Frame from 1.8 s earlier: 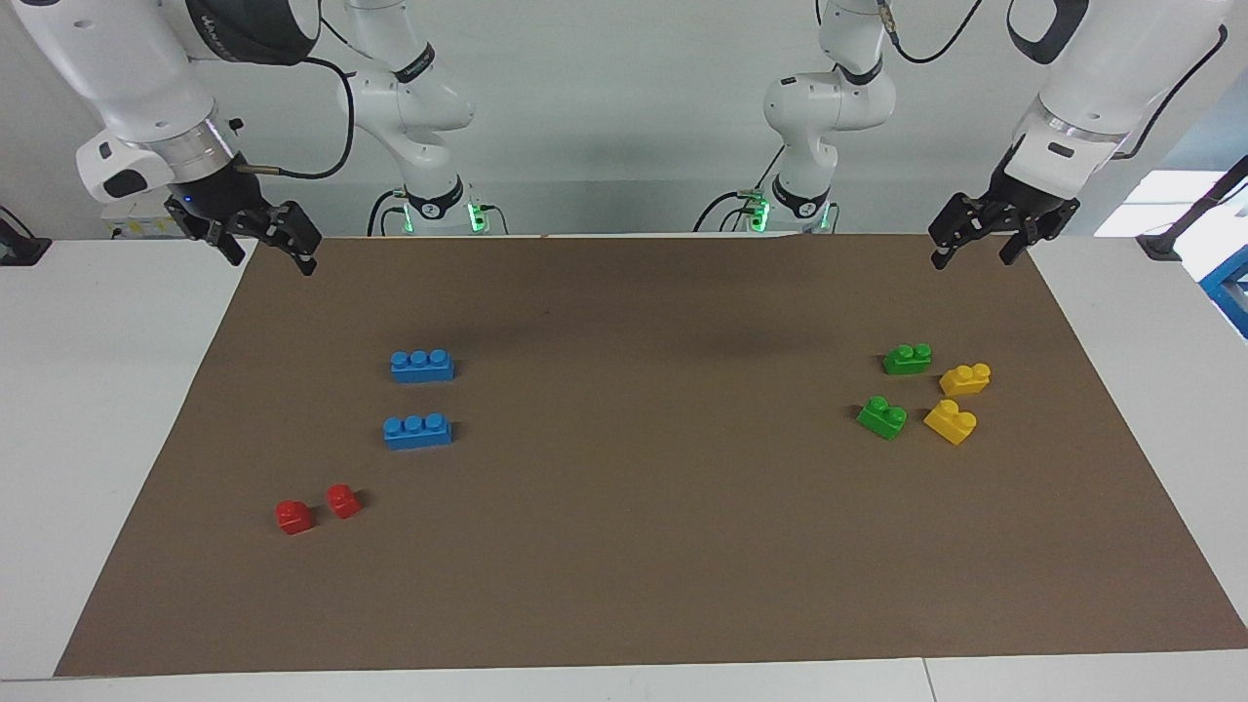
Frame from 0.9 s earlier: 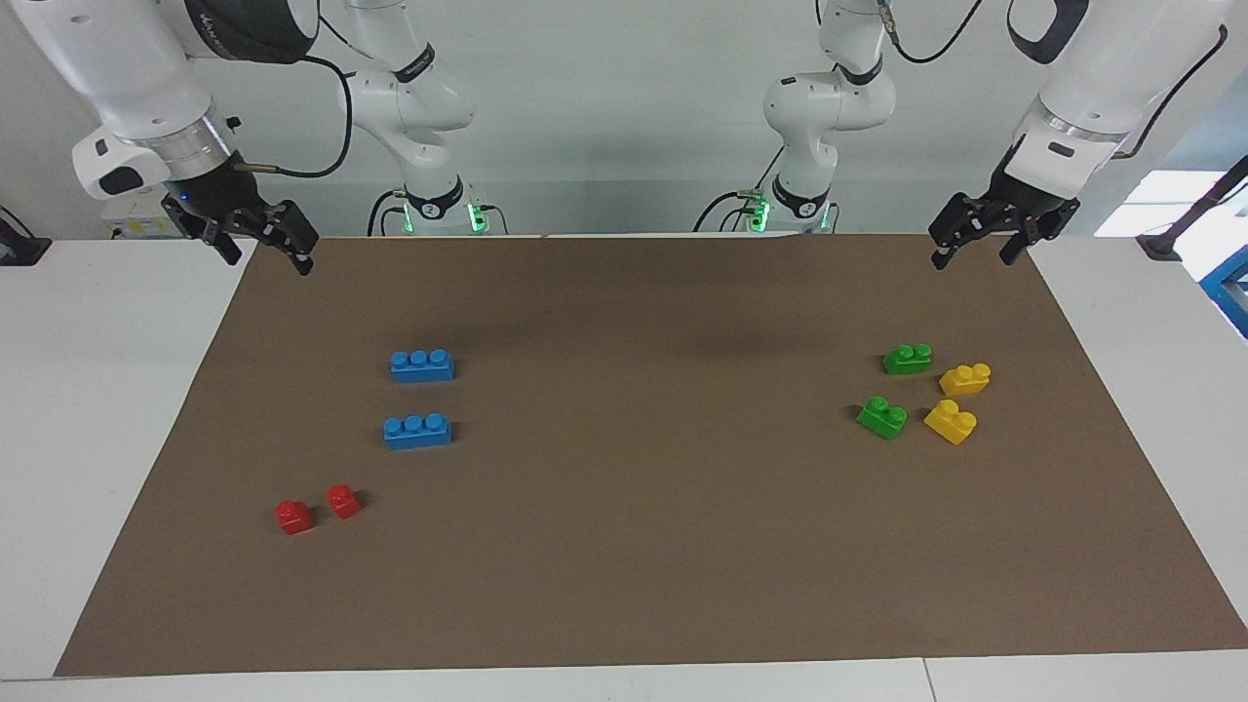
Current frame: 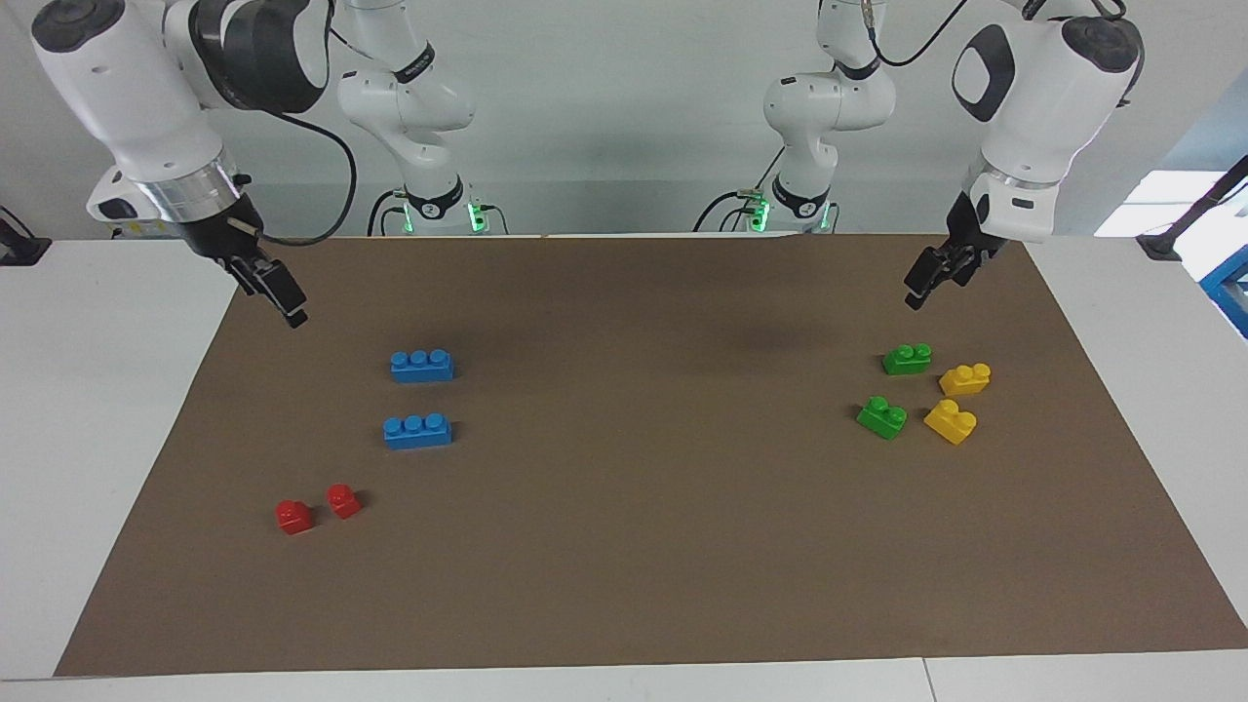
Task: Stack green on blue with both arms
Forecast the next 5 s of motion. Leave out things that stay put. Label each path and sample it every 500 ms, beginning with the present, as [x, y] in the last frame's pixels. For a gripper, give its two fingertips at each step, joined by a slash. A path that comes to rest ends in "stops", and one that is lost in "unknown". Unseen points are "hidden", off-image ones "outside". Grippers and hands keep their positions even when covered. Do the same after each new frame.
long blue brick: [417, 431] [417, 431] [417, 431] [417, 431] [417, 431] [417, 431] [417, 431] [419, 430] [480, 420] [572, 406] [646, 393]
green brick: [881, 415] [881, 415] [881, 415] [881, 415] [881, 415] [881, 415] [880, 415] [886, 415] [881, 382] [870, 331] [820, 311]
robot's left gripper: [916, 304]/[959, 282] [903, 356]/[927, 324] [887, 401]/[905, 364] [889, 424]/[900, 384] [891, 442]/[902, 401] [891, 444]/[900, 409] [890, 435]/[894, 420] [899, 435]/[903, 420] [924, 408]/[928, 391] [904, 352]/[908, 334] [838, 330]/[839, 312]
robot's right gripper: [256, 291]/[297, 320] [337, 349]/[338, 398] [374, 392]/[365, 445] [384, 396]/[382, 447] [383, 401]/[382, 450] [396, 409]/[394, 457] [406, 413]/[402, 461] [414, 426]/[413, 447] [434, 426]/[433, 444] [554, 400]/[554, 419] [650, 387]/[649, 404]

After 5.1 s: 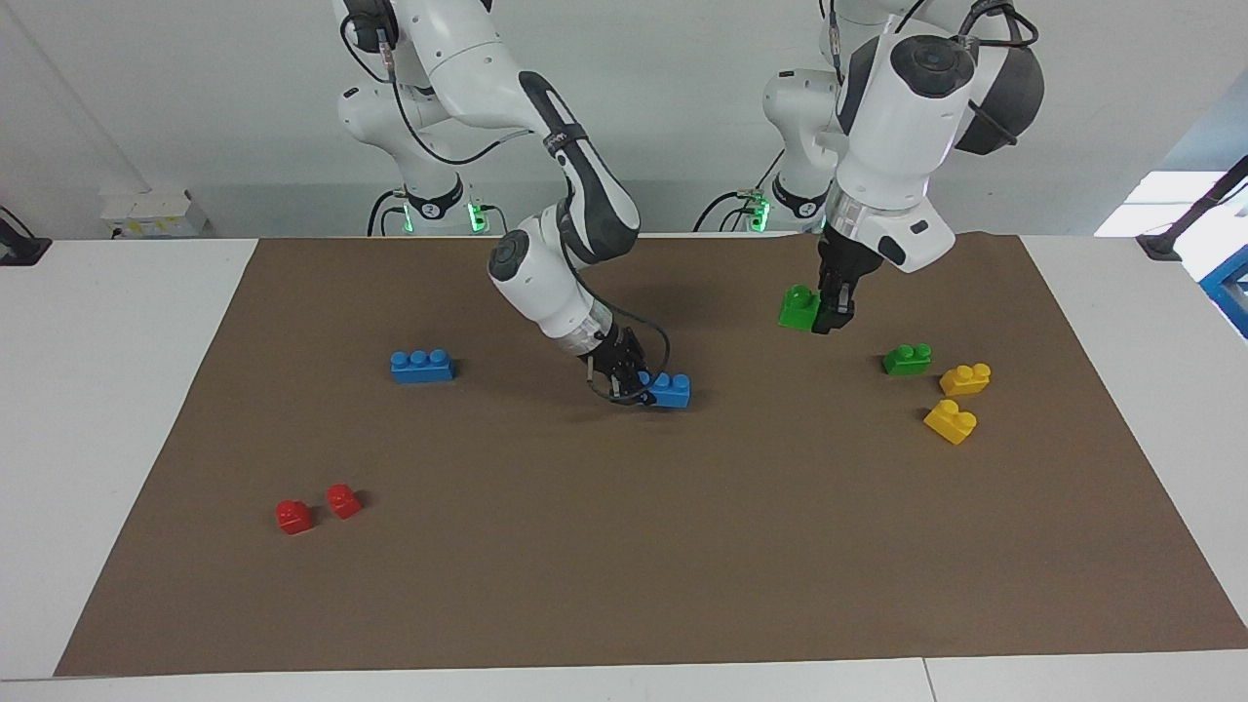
green brick: [801, 310] [732, 320] [688, 326] [670, 351] [665, 371] [663, 378] [663, 381] stops
robot's left gripper: [822, 330]/[822, 312] [750, 341]/[750, 324] [707, 344]/[706, 328] [687, 366]/[684, 350] [681, 387]/[679, 371] [680, 393]/[678, 377] [678, 399]/[675, 384] [680, 404]/[678, 383] [710, 410]/[709, 367] [803, 405]/[797, 361] [893, 360]/[903, 319]
robot's right gripper: [653, 386]/[653, 403] [649, 391]/[650, 406] [649, 392]/[650, 408] [648, 394]/[649, 410] [648, 394]/[648, 410] [648, 395]/[648, 410] [648, 395]/[648, 411] [648, 395]/[648, 411] [646, 385]/[644, 425] [622, 399]/[616, 445] [548, 392]/[551, 439]

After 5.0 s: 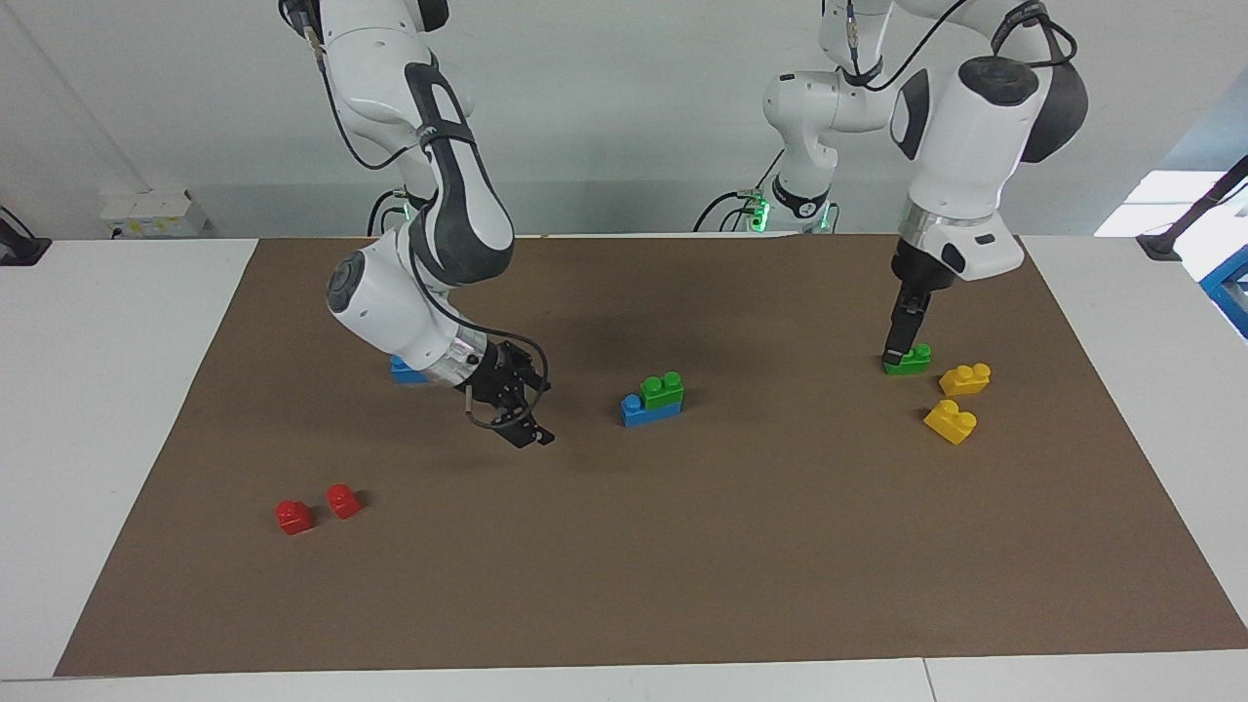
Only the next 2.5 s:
robot's left gripper: [893, 360]/[903, 319] [931, 321]/[974, 295] [944, 277]/[1001, 262] [940, 261]/[1003, 253] [936, 241]/[997, 234] [939, 240]/[1001, 233]
robot's right gripper: [548, 392]/[551, 439] [474, 376]/[503, 409] [336, 328]/[385, 346] [282, 255]/[347, 262] [267, 260]/[331, 269] [257, 260]/[323, 272]

